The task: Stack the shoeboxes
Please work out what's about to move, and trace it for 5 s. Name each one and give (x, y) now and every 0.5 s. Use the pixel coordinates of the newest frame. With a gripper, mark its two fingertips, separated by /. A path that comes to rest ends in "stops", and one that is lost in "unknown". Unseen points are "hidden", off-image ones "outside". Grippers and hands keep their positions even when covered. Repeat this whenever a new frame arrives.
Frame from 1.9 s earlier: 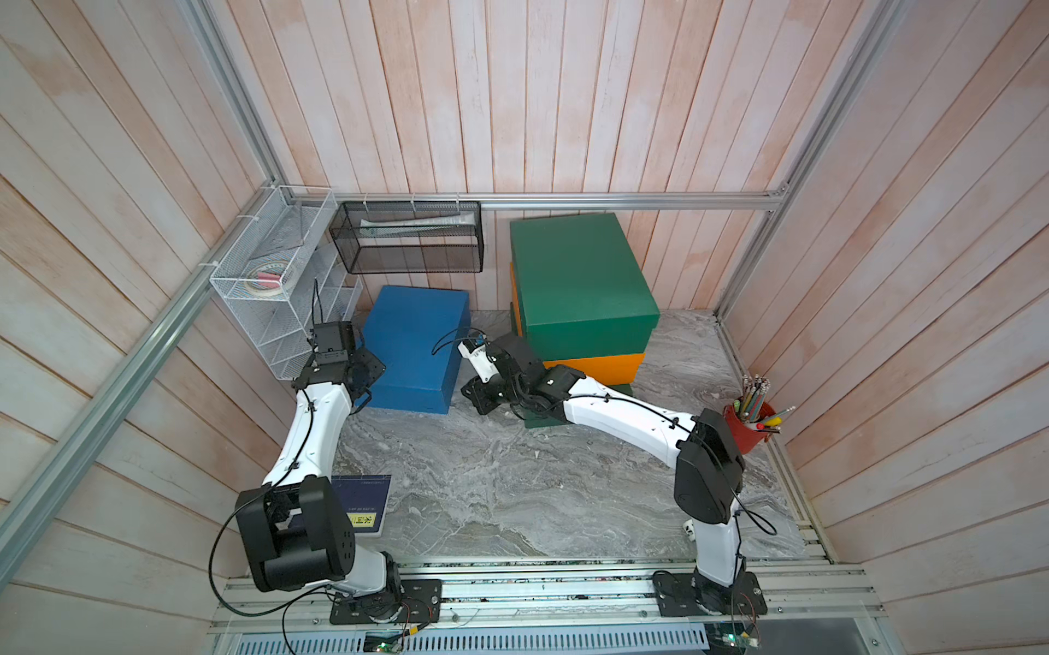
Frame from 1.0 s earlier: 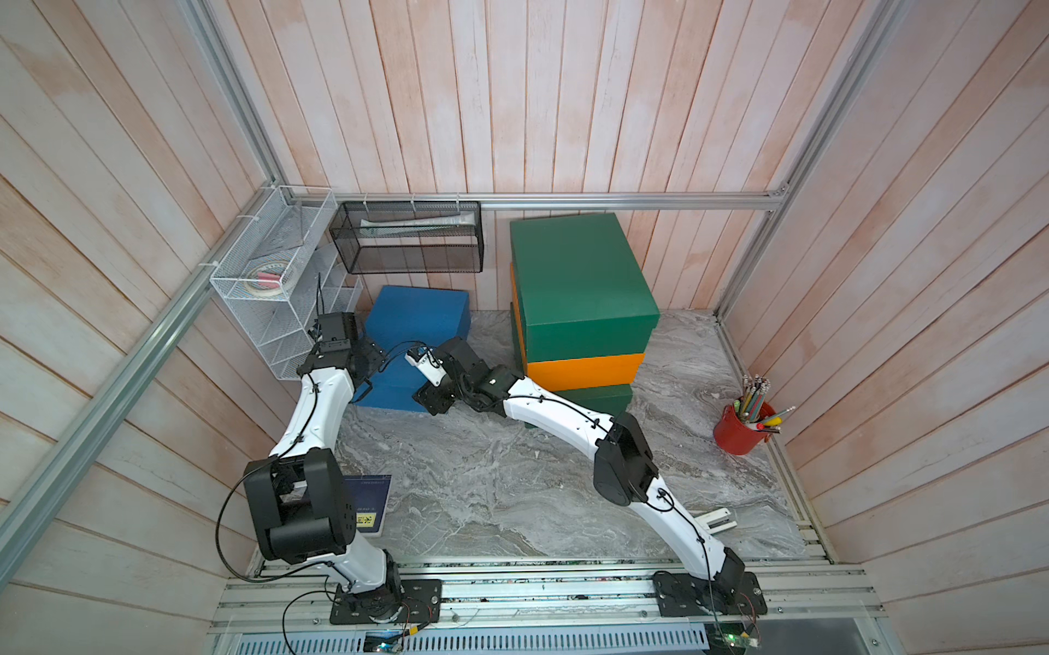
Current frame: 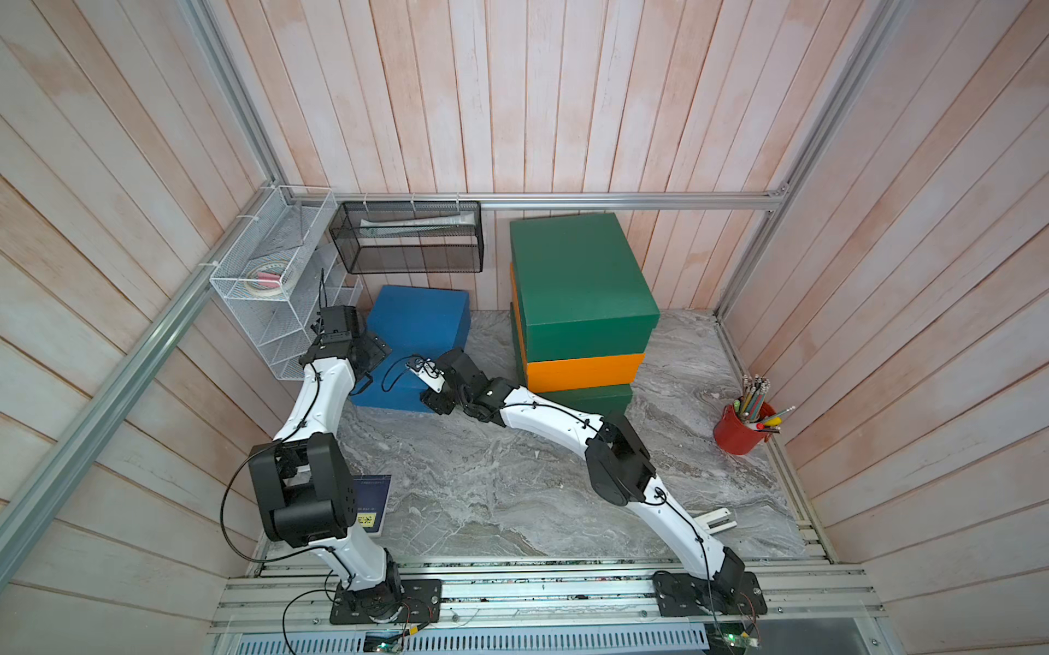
blue shoebox: (411, 347) (428, 341) (427, 341) (426, 341) (426, 341) (425, 341) (427, 355) (437, 377) (447, 393) stops
robot's left gripper: (351, 375)/(378, 349) (351, 376)/(379, 350) (355, 370)/(382, 344) (360, 366)/(387, 340) (362, 362)/(389, 338) (370, 360)/(394, 338) (370, 379)/(394, 355) (376, 405)/(400, 378) (387, 425)/(414, 397) (380, 431)/(406, 402) (390, 432)/(413, 402)
robot's right gripper: (421, 393)/(437, 370) (463, 381)/(482, 363) (440, 381)/(466, 361) (441, 362)/(470, 353) (444, 363)/(474, 362) (441, 368)/(471, 368) (445, 380)/(474, 378) (457, 424)/(487, 418) (474, 440)/(506, 433) (482, 435)/(513, 431) (472, 430)/(500, 429)

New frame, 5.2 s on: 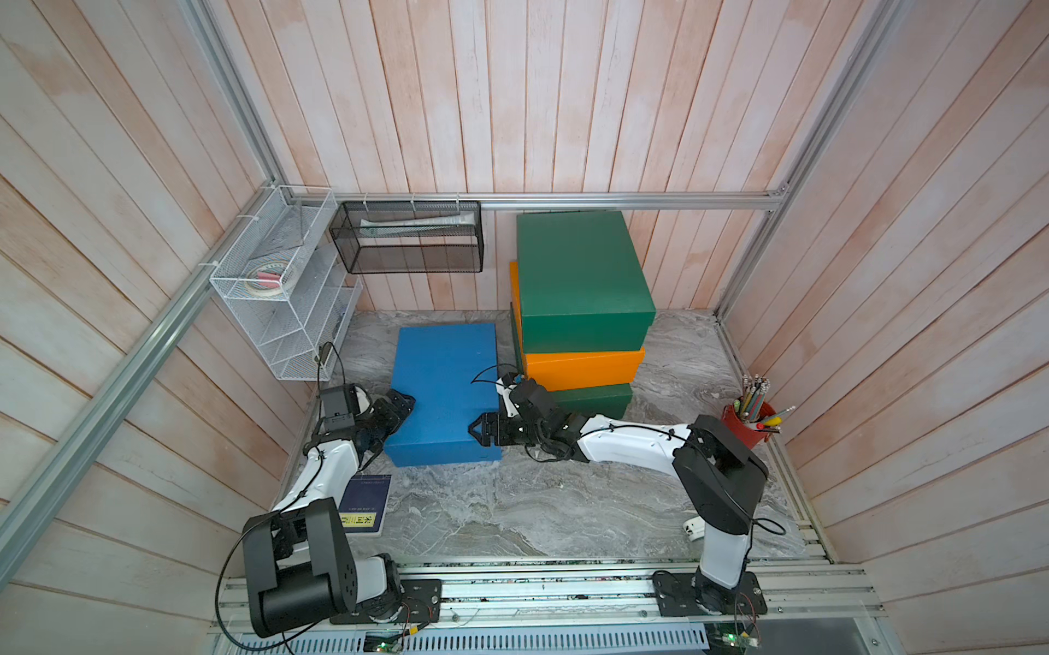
blue shoebox: (446, 395) (438, 392) (424, 365) (412, 333) (420, 302) (458, 255) (533, 242) (566, 247) (578, 240) (590, 236) (597, 242)
robot's left gripper: (393, 429)/(414, 400) (385, 427)/(407, 397) (365, 402)/(389, 371) (353, 379)/(377, 346) (352, 350)/(378, 317) (388, 307)/(419, 275) (453, 254)/(488, 226) (484, 235)/(519, 208) (507, 235)/(543, 210) (521, 239)/(556, 214) (524, 256)/(562, 232)
robot's right gripper: (469, 429)/(498, 428) (466, 424)/(494, 423) (455, 403)/(484, 400) (448, 374)/(480, 368) (455, 352)/(490, 345) (487, 306)/(528, 301) (548, 266)/(591, 266) (581, 286)/(616, 289) (612, 269)/(642, 275) (624, 261)/(654, 270) (637, 275)/(670, 283)

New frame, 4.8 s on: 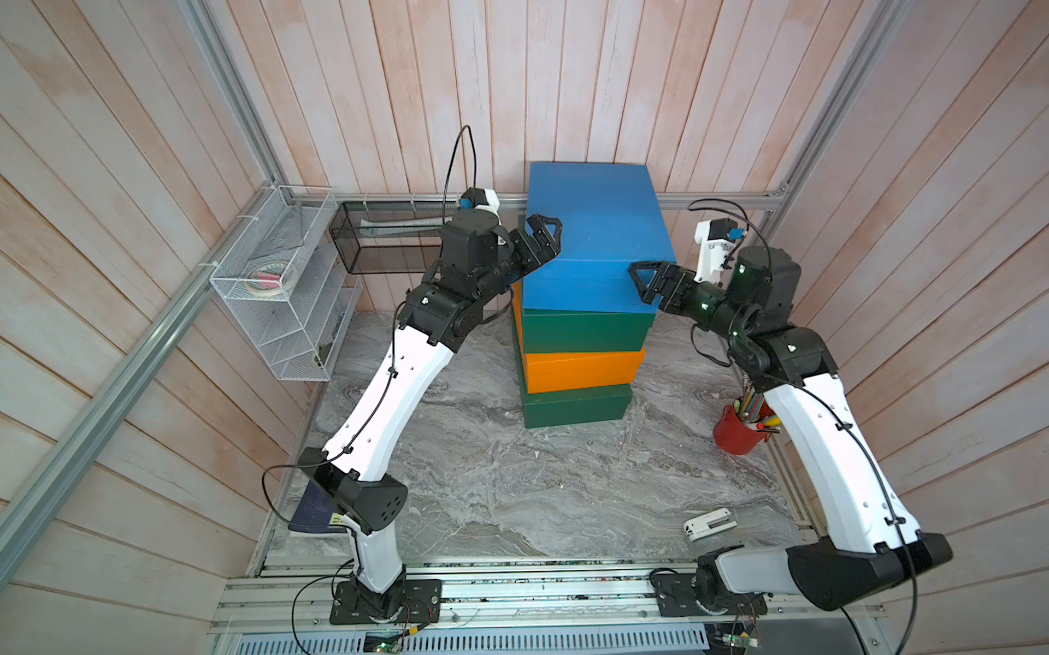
blue shoebox: (595, 239) (600, 246) (598, 238) (597, 234) (597, 234) (597, 234) (597, 234) (593, 236) (592, 246) (590, 257) (589, 265)
green shoebox: (582, 285) (582, 285) (582, 285) (582, 285) (582, 285) (582, 285) (582, 285) (580, 285) (578, 294) (576, 304) (574, 311)
orange shoebox: (575, 326) (575, 326) (575, 326) (575, 326) (575, 326) (575, 326) (575, 326) (574, 326) (571, 335) (568, 343) (566, 350)
green shoebox: (570, 365) (570, 365) (570, 365) (570, 365) (570, 365) (570, 365) (570, 365) (570, 365) (566, 371) (561, 377) (557, 382)
robot's left gripper: (523, 249)/(560, 224) (505, 260)/(542, 235) (509, 263)/(545, 239) (461, 275)/(494, 249) (442, 336)/(470, 311) (461, 367)/(485, 344) (470, 374)/(490, 351) (481, 366)/(500, 344) (490, 369)/(511, 348) (485, 392)/(506, 370) (475, 420)/(499, 398)
robot's right gripper: (631, 267)/(663, 276) (637, 279)/(669, 287) (633, 274)/(665, 283) (675, 298)/(699, 304) (690, 333)/(691, 334) (675, 350)/(676, 350) (650, 358)/(650, 358) (620, 359)/(621, 359) (608, 358)/(608, 358) (604, 369)/(604, 369) (603, 395)/(603, 395)

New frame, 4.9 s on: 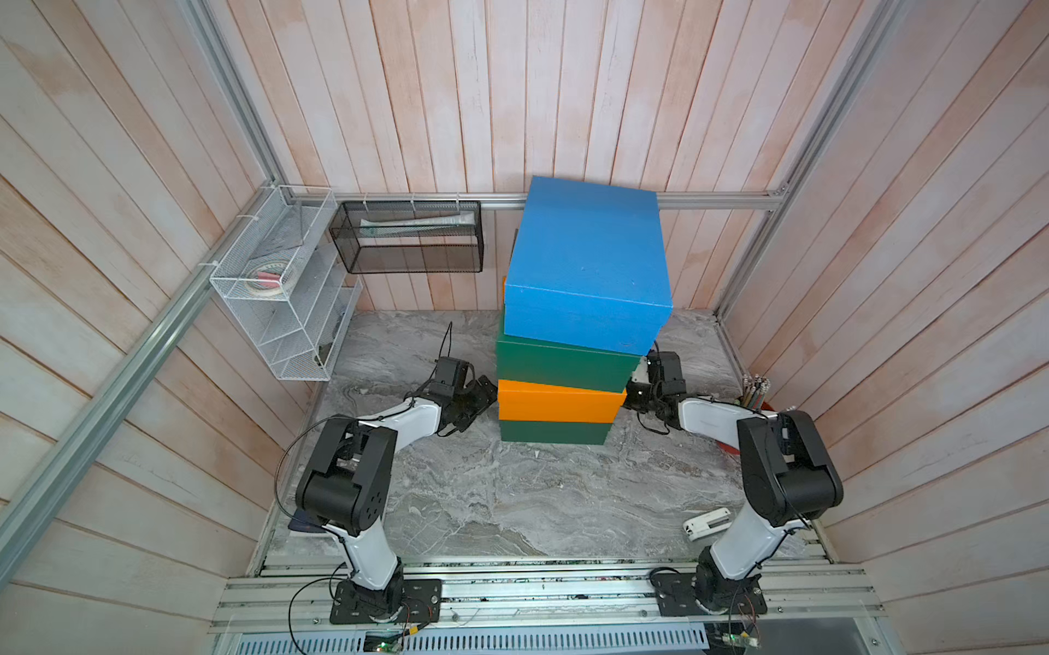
robot's left gripper: (477, 414)/(500, 392) (473, 426)/(497, 404) (477, 403)/(501, 382) (479, 412)/(503, 392) (480, 419)/(504, 399) (477, 425)/(502, 405) (450, 379)/(475, 357) (463, 368)/(491, 346) (470, 388)/(500, 366) stops
robot's right gripper: (604, 389)/(604, 390) (604, 399)/(604, 399) (607, 387)/(607, 387) (608, 384)/(608, 384) (610, 391)/(611, 391) (619, 389)/(620, 390) (640, 360)/(641, 361) (633, 340)/(635, 341) stops

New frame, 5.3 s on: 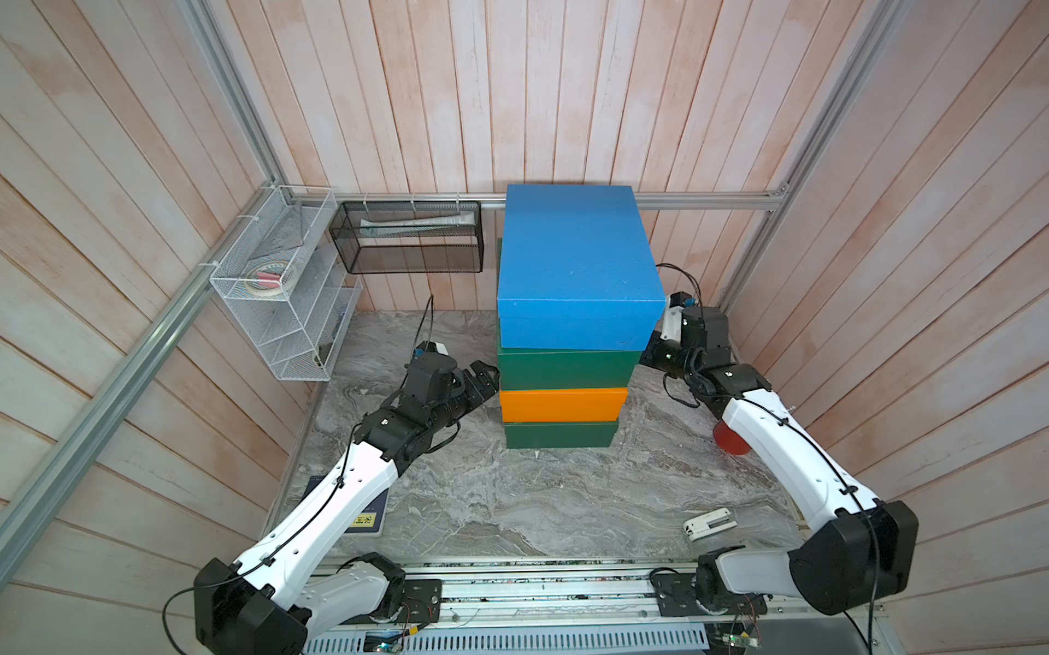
robot's left gripper: (469, 395)/(499, 372) (469, 394)/(499, 372) (467, 394)/(497, 372) (457, 377)/(490, 356) (454, 310)/(491, 292) (469, 306)/(505, 288) (463, 312)/(498, 293) (464, 315)/(499, 297) (462, 314)/(497, 295) (453, 314)/(488, 295) (410, 320)/(451, 301)
robot's right gripper: (629, 339)/(632, 340) (630, 346)/(633, 347) (627, 343)/(629, 345) (650, 340)/(653, 341) (672, 283)/(676, 285) (644, 276)/(648, 278) (637, 275)/(641, 276) (641, 275)/(645, 276) (638, 279)/(643, 281) (642, 279)/(651, 282) (672, 288)/(704, 299)

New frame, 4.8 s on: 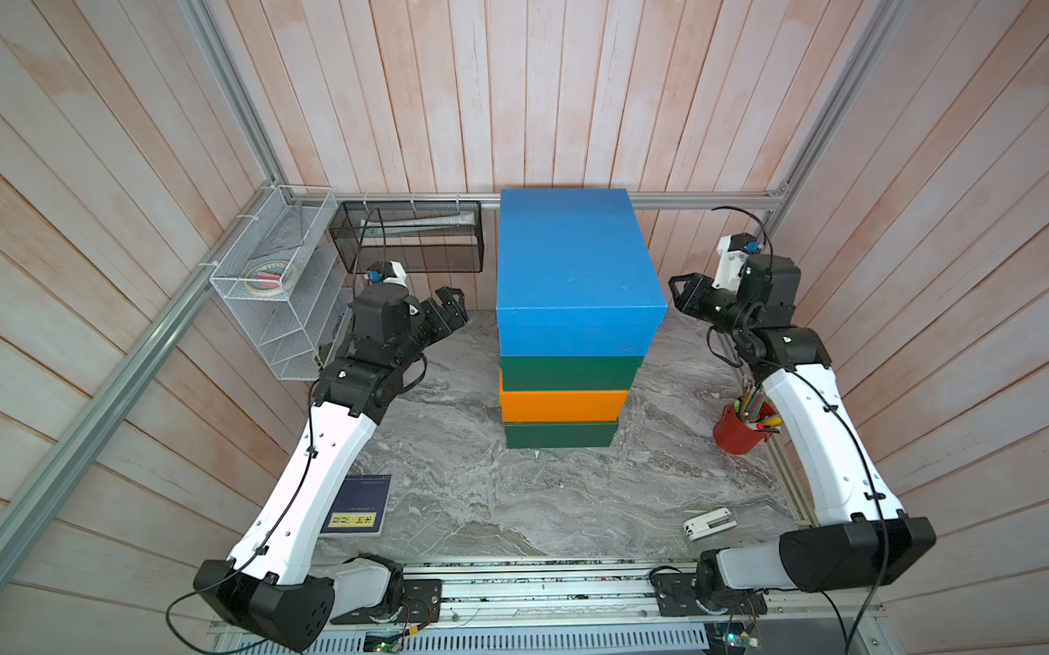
robot's left gripper: (424, 315)/(461, 294) (411, 334)/(452, 318) (415, 267)/(457, 260) (477, 246)/(505, 241) (483, 219)/(512, 210) (503, 217)/(529, 207) (495, 186)/(520, 180) (471, 207)/(501, 207) (401, 302)/(446, 298) (388, 362)/(434, 351) (394, 377)/(437, 366)
robot's right gripper: (671, 280)/(684, 285) (661, 316)/(699, 328) (681, 265)/(710, 268) (646, 235)/(662, 230) (629, 204)/(651, 205) (609, 219)/(628, 220) (605, 207)/(624, 201) (621, 232)/(645, 225) (665, 287)/(711, 285) (665, 334)/(713, 338) (650, 369)/(695, 373)

